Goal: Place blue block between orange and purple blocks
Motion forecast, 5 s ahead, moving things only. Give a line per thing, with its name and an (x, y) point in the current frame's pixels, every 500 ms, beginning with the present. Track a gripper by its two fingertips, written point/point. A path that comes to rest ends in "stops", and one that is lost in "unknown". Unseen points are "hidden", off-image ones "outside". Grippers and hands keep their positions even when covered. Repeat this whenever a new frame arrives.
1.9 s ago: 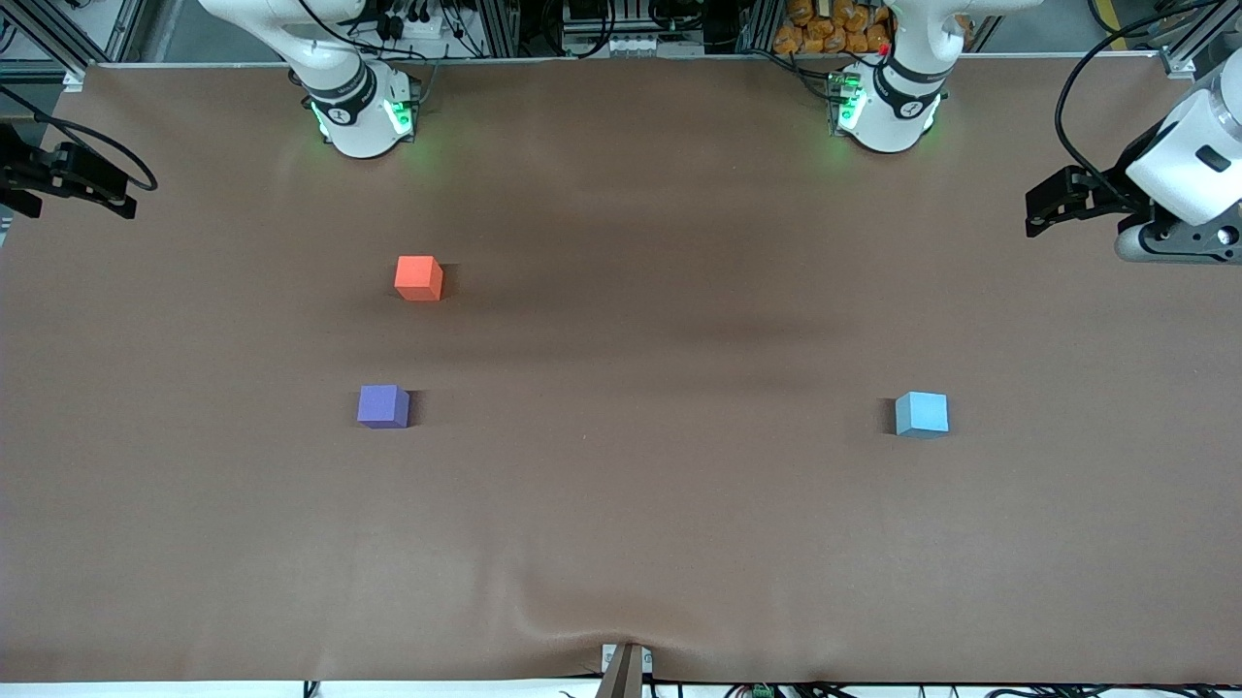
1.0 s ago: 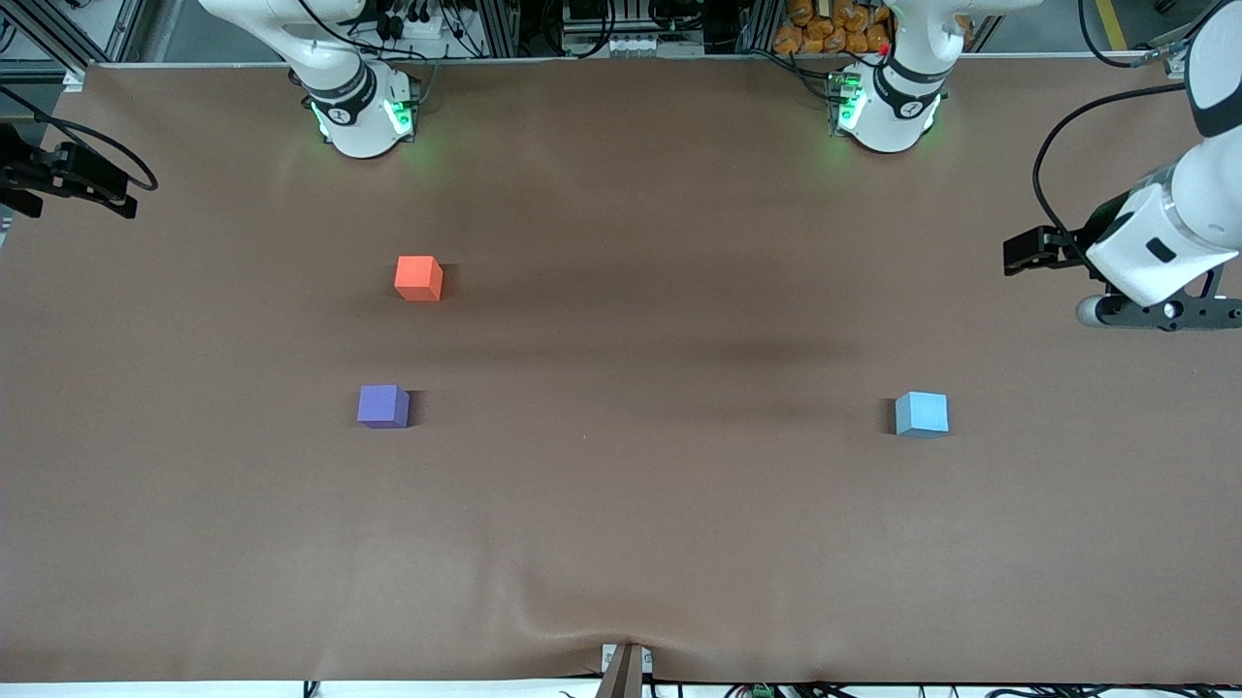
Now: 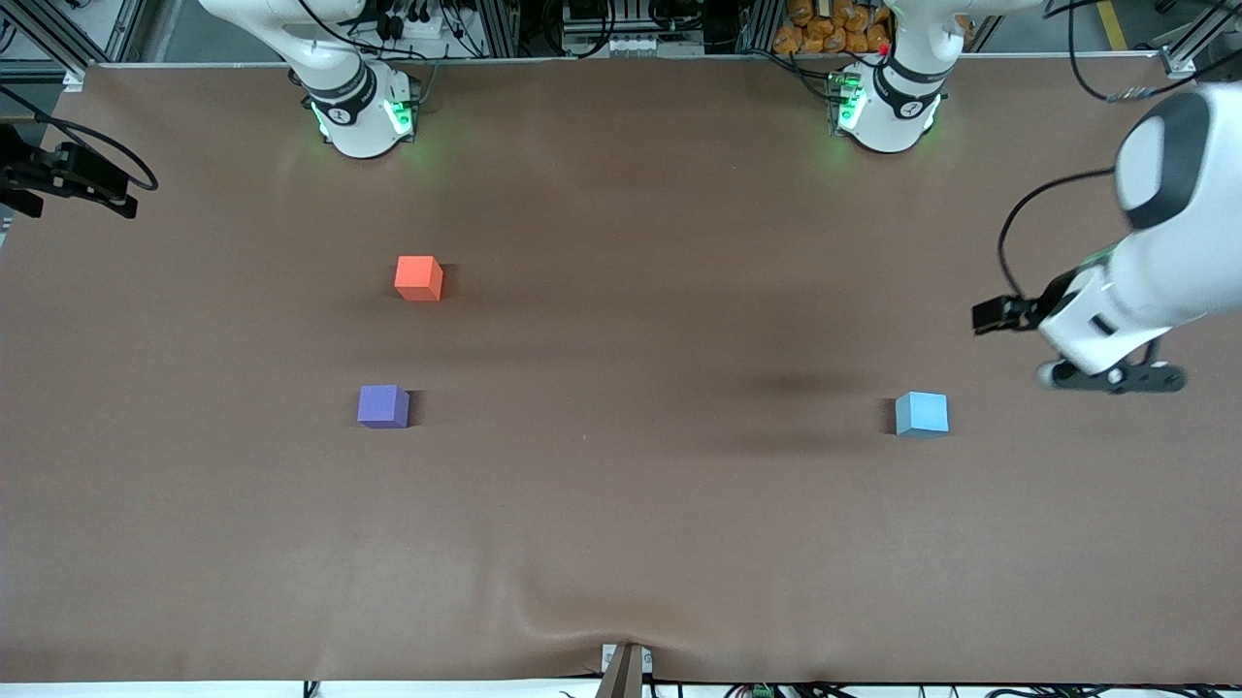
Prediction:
light blue block: (922, 413) (922, 413) (922, 413) (922, 413) (948, 385) (790, 318) hidden (602, 318) stops
robot's left gripper: (980, 328)/(1052, 330) (922, 402)/(980, 402) (898, 422)/(950, 421) (904, 423)/(935, 421) (934, 394)/(969, 391) (783, 331)/(819, 327) (612, 317)/(644, 314) (583, 318)/(613, 316) (564, 319)/(615, 319) (661, 320)/(729, 316) (916, 348)/(992, 346)
robot's right gripper: (43, 209)/(131, 209) (45, 208)/(132, 208) (45, 207)/(133, 208) (47, 207)/(134, 208) (65, 224)/(149, 224) (102, 262)/(179, 261) (132, 297)/(204, 296) (177, 306)/(238, 308) (235, 297)/(292, 304) (339, 287)/(398, 298) (484, 296)/(538, 313)

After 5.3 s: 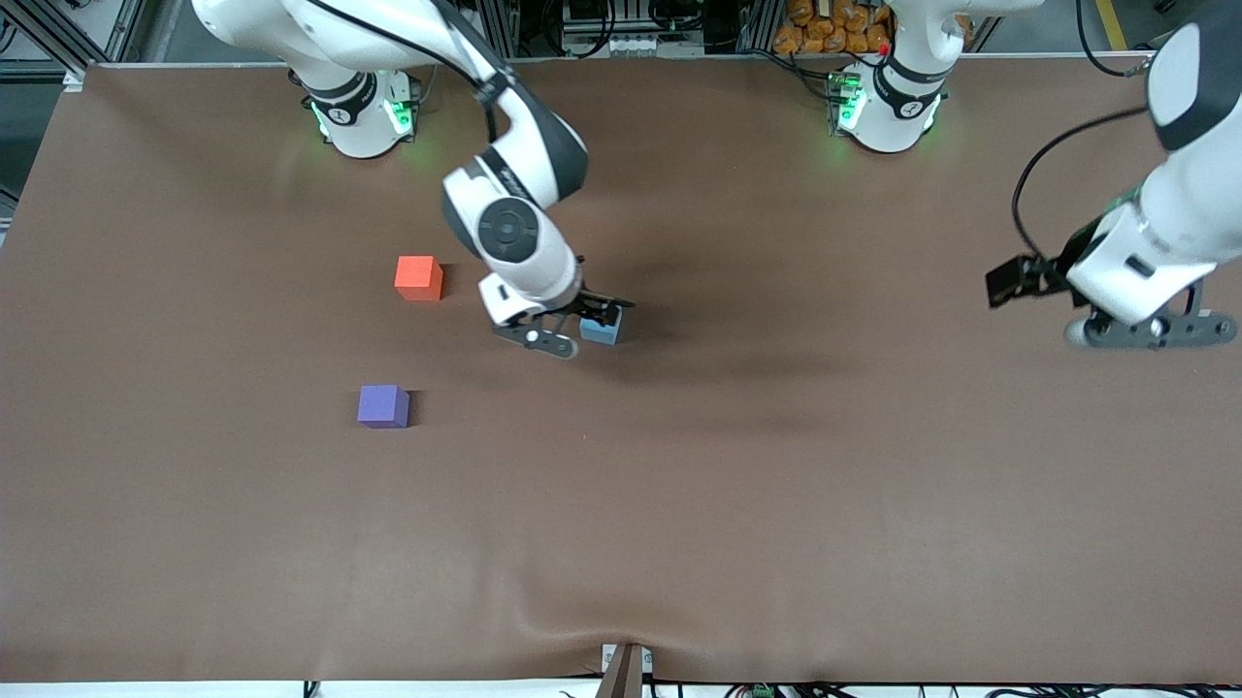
light blue block: (602, 318) (594, 322) (587, 326) (485, 326) (390, 327) (381, 332) (390, 333) (398, 332) stops
robot's left gripper: (992, 302)/(1070, 301) (1015, 257)/(1094, 261) (1055, 216)/(1140, 219) (1054, 208)/(1139, 210) (1051, 207)/(1136, 210) (1068, 209)/(1153, 209) (1066, 207)/(1151, 211) (1061, 211)/(1145, 216) (1062, 211)/(1147, 215) (1057, 214)/(1142, 220) (1050, 214)/(1135, 220)
robot's right gripper: (554, 305)/(604, 321) (575, 307)/(622, 319) (577, 316)/(614, 323) (470, 326)/(503, 330) (356, 328)/(388, 329) (361, 332)/(390, 334) (382, 334)/(411, 334) (385, 334)/(413, 335) (369, 338)/(415, 339) (304, 348)/(365, 346) (139, 296)/(209, 299)

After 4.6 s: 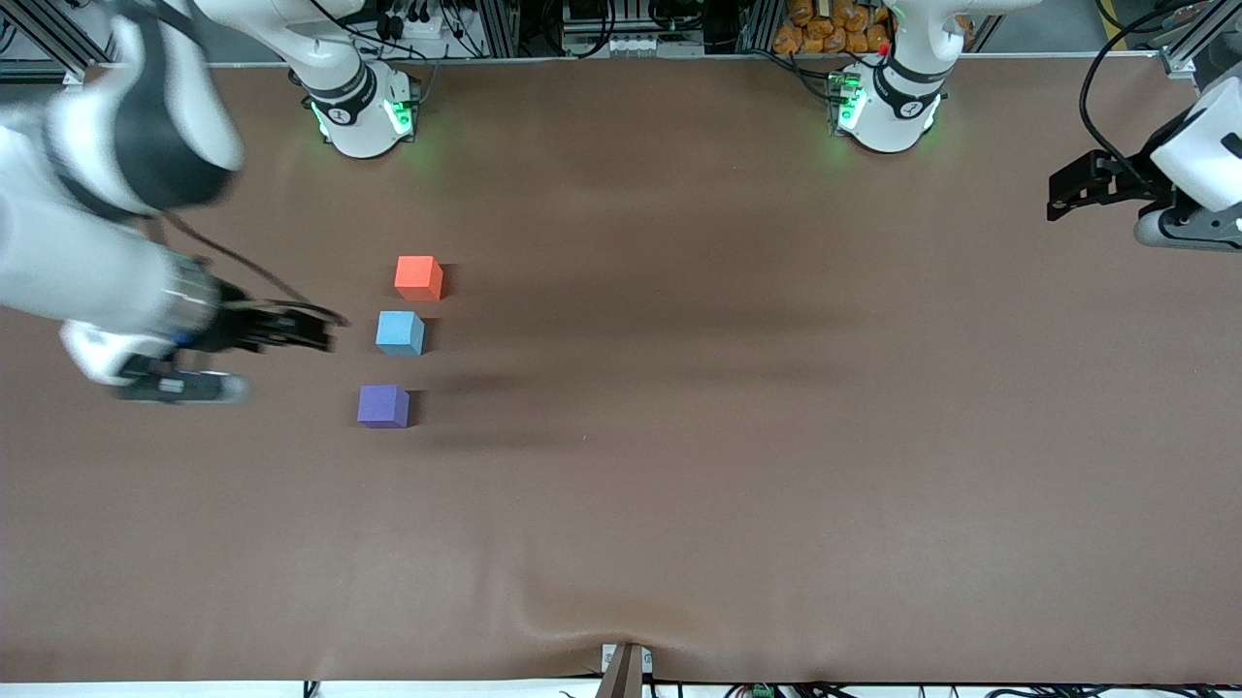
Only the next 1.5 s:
robot's right gripper: (268, 346)/(331, 345) (124, 277)/(196, 280) (101, 216)/(176, 220) (69, 225)/(153, 218)

